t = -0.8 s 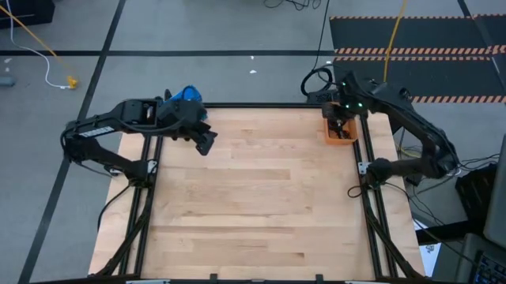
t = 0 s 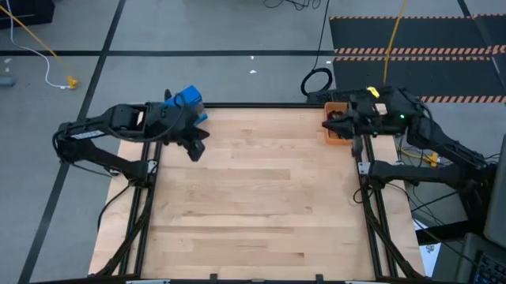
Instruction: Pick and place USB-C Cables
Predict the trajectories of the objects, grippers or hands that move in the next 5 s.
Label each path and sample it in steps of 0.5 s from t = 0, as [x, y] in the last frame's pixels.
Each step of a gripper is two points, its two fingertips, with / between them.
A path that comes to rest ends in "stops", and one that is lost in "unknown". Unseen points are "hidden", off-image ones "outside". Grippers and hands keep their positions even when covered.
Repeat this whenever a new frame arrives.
robot's left gripper: [208, 133]/[209, 134] [218, 139]/[218, 139] [230, 148]/[230, 148] [220, 155]/[220, 155] [212, 162]/[212, 162] [205, 160]/[205, 160] [201, 159]/[201, 159] [197, 159]/[197, 159] stops
robot's right gripper: [322, 121]/[322, 121] [314, 144]/[314, 144] [308, 156]/[308, 156] [311, 156]/[311, 156] [311, 160]/[311, 160] [314, 161]/[314, 161] [321, 158]/[321, 158] [319, 168]/[319, 168] stops

